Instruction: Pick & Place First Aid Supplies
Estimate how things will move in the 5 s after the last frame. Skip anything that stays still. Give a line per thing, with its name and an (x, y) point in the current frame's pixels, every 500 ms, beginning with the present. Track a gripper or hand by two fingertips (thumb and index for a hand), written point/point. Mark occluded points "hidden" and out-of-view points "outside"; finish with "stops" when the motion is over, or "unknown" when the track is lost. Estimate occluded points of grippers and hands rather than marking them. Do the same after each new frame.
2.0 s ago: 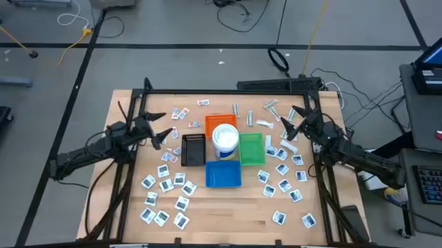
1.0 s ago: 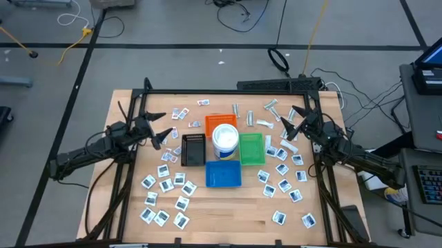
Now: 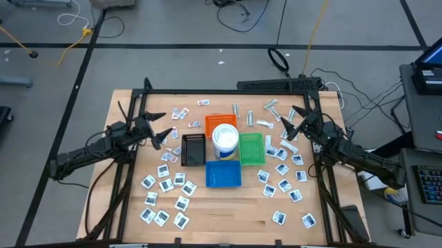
robot's left gripper: (167, 113)/(173, 128) (167, 113)/(173, 128) (166, 113)/(173, 128) (162, 111)/(169, 126) (164, 106)/(171, 121) (166, 108)/(174, 123) (162, 126)/(174, 135) (163, 131)/(176, 138) (160, 123)/(175, 125) (154, 114)/(169, 114) (153, 117)/(169, 117)

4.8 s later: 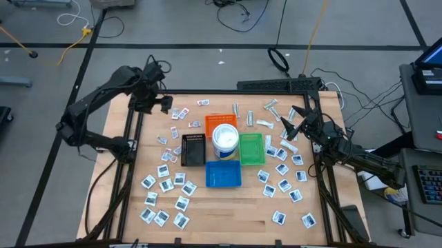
robot's left gripper: (151, 114)/(167, 114) (157, 120)/(174, 119) (161, 127)/(177, 125) (166, 130)/(177, 129) (171, 130)/(179, 130) (175, 133)/(177, 132) (173, 131)/(173, 131) (169, 131)/(169, 131) (184, 120)/(184, 120) (203, 117)/(203, 117) (216, 124)/(216, 124)

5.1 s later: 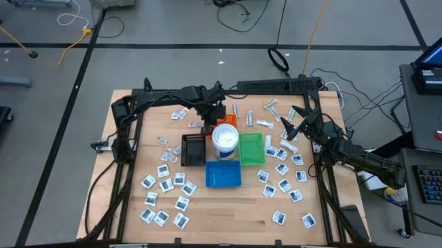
small white bandage packet: (195, 125) (195, 125) (195, 125) (195, 125) (195, 125) (195, 125) (195, 125) hidden hidden (211, 116) hidden
robot's left gripper: (217, 124)/(217, 124) (217, 120)/(217, 125) (203, 112)/(203, 121) (193, 109)/(193, 117) (193, 117)/(193, 125) (193, 121)/(193, 127) (192, 122)/(192, 122) (186, 115)/(186, 115) (198, 117)/(198, 117) (212, 120)/(212, 120) (213, 126)/(213, 126)

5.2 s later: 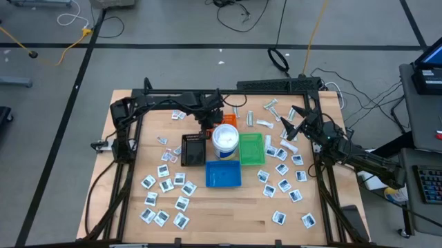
human hand: outside outside outside (177, 246)/(150, 239) (182, 241)/(146, 228) (190, 236)/(157, 218) (196, 232)/(167, 218) (202, 230)/(178, 219) (203, 230)/(180, 219) (200, 232)/(173, 218) outside
robot's left gripper: (213, 126)/(213, 127) (213, 121)/(213, 129) (213, 110)/(213, 121) (200, 90)/(203, 100) (197, 85)/(200, 94) (196, 88)/(200, 97) (198, 89)/(201, 97) (200, 99)/(203, 107) (201, 103)/(202, 105) (201, 98)/(201, 98) (204, 99)/(204, 99)

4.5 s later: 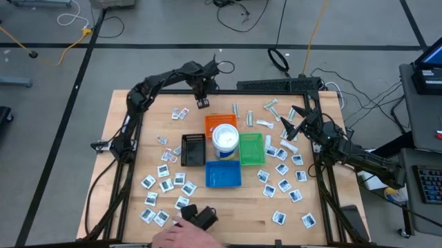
human hand: (200, 232)/(173, 218) outside outside outside outside outside outside (184, 244)/(157, 238) (179, 244)/(150, 238) (170, 245)/(138, 238) (170, 244)/(136, 238)
robot's left gripper: (201, 98)/(201, 98) (204, 99)/(204, 99) (213, 117)/(213, 117) (213, 125)/(213, 125) (213, 121)/(213, 126) (211, 116)/(212, 125) (204, 111)/(209, 117) (197, 106)/(203, 110) (189, 100)/(196, 104) (180, 104)/(186, 108) (180, 109)/(187, 114)

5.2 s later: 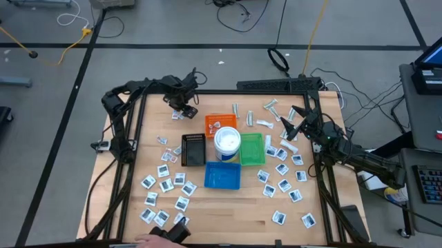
small white bandage packet: (183, 113) (183, 113) hidden hidden hidden hidden hidden hidden (215, 128) stops
human hand: (171, 244)/(136, 238) (171, 245)/(138, 240) outside outside outside outside outside outside outside outside (183, 247)/(162, 240)
robot's left gripper: (180, 111)/(186, 116) (183, 114)/(185, 115) (183, 116)/(183, 116) (182, 108)/(182, 108) (186, 113)/(186, 113) (204, 113)/(204, 113) (212, 120)/(212, 120) (214, 121)/(214, 122) (216, 116)/(216, 124) (205, 104)/(209, 112) (199, 103)/(206, 107)

